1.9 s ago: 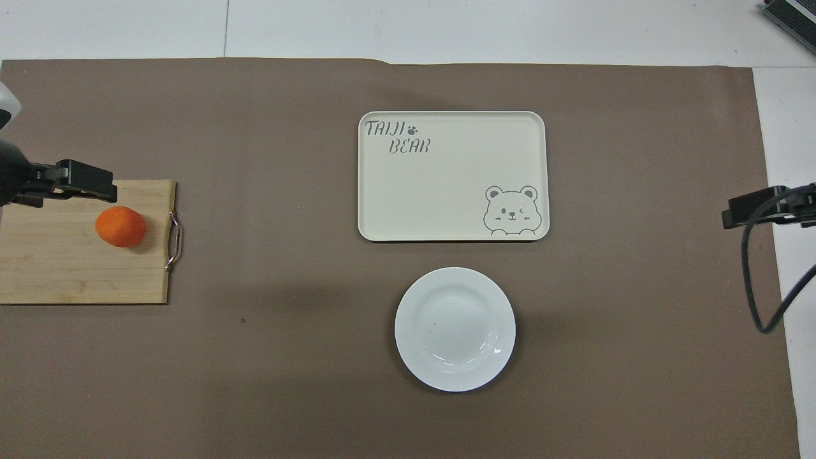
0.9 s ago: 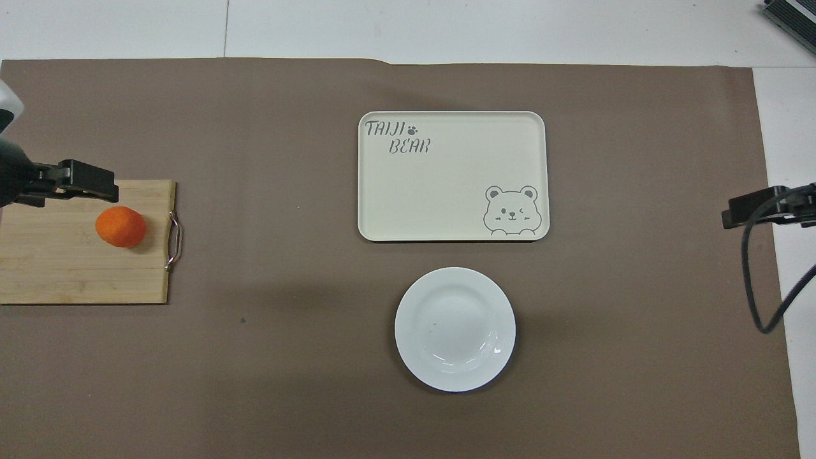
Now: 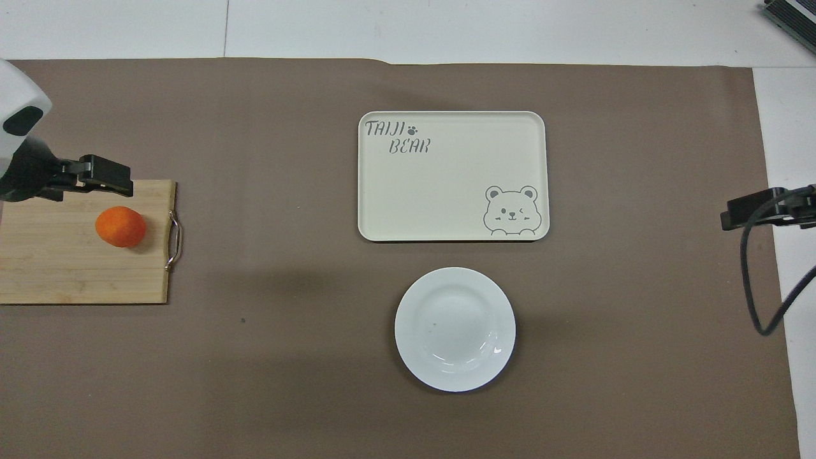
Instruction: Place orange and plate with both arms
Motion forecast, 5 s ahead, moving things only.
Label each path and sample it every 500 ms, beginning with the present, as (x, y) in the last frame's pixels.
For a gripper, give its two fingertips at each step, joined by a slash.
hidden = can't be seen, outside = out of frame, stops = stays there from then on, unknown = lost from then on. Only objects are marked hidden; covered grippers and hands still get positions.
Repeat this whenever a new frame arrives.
orange: (121, 227) (121, 227) (121, 227) (121, 227) (121, 227) (119, 227) (116, 226) (96, 200) (87, 200) (115, 222) (197, 234)
robot's left gripper: (124, 187)/(58, 192) (152, 171)/(93, 176) (107, 173)/(54, 171) (132, 204)/(84, 201) (127, 213)/(78, 211) (135, 216)/(87, 213) (135, 218)/(98, 216) (118, 190)/(77, 186) (110, 188)/(63, 184) (139, 212)/(89, 207) (222, 220)/(174, 218)

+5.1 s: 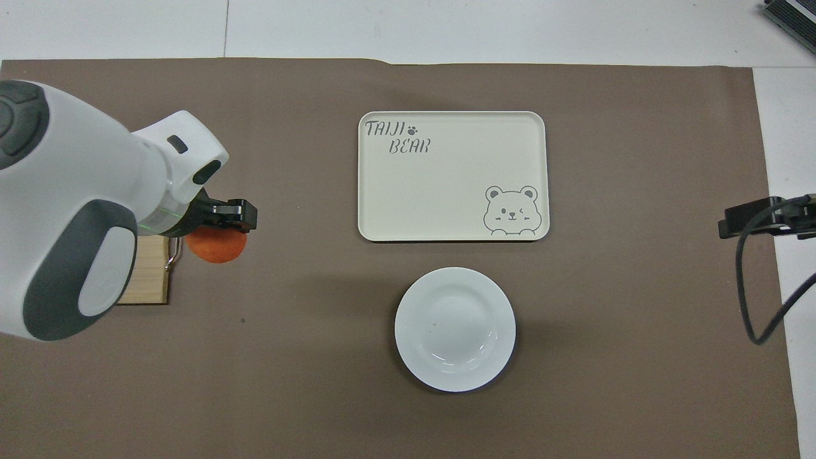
orange: (216, 237) (333, 265) hidden hidden hidden (451, 315) stops
robot's left gripper: (243, 223)/(195, 222) (351, 245)/(307, 250) (418, 271)/(379, 279) (456, 293)/(420, 304) (466, 296)/(426, 312) (425, 260)/(377, 278) (337, 200)/(282, 214) (237, 171)/(178, 176) (164, 173)/(101, 170) (108, 194)/(40, 189) (110, 202)/(41, 198)
robot's right gripper: (799, 230)/(726, 229) (799, 230)/(726, 229) (799, 231)/(726, 230) (799, 232)/(726, 231) (799, 233)/(726, 232) (782, 239)/(713, 238) (704, 264)/(654, 261) (630, 272)/(596, 275) (563, 291)/(535, 297) (539, 306)/(517, 310) (517, 324)/(497, 327)

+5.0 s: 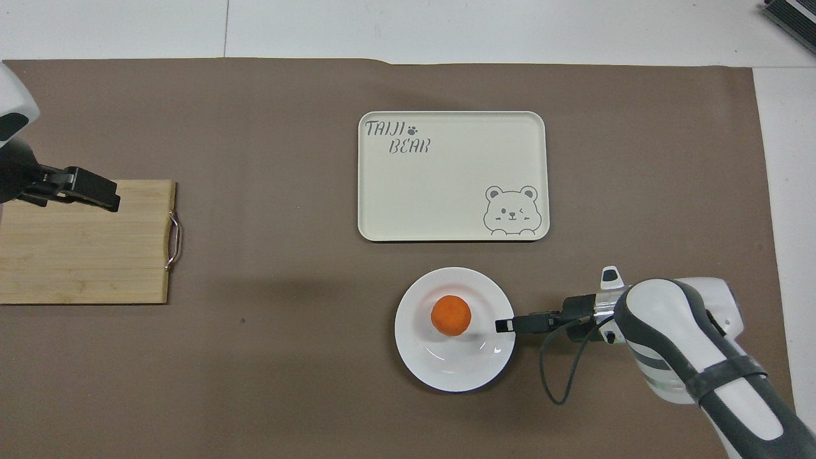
orange: (451, 315) (451, 315) (451, 315) (446, 315) (444, 300) (453, 269) (455, 210) (455, 158) (446, 147) (437, 162) (445, 169)
white plate: (455, 329) (455, 329) (455, 329) (451, 329) (448, 314) (453, 282) (455, 225) (456, 173) (447, 164) (440, 178) (447, 184)
robot's right gripper: (518, 323)/(498, 326) (513, 336)/(493, 337) (504, 337)/(493, 337) (499, 336)/(498, 336) (492, 326)/(491, 326) (502, 298)/(501, 298) (501, 246)/(501, 245) (501, 194)/(500, 193) (489, 185)/(488, 184) (482, 197)/(482, 196) (491, 202)/(490, 201)

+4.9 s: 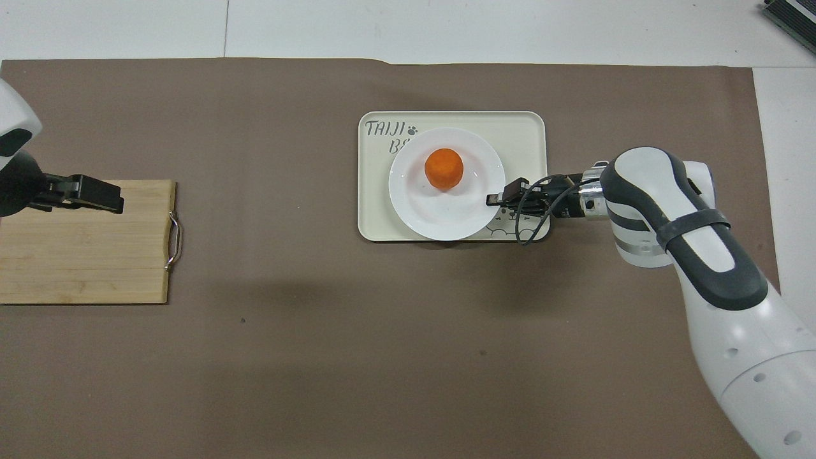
robot's right gripper: (490, 202)/(489, 201) (502, 208)/(492, 201) (537, 194)/(511, 181) (597, 183)/(556, 176) (656, 196)/(606, 193) (739, 214)/(679, 211) (779, 230)/(712, 227) outside/(760, 230) outside/(753, 225) outside/(751, 242) outside/(752, 241)

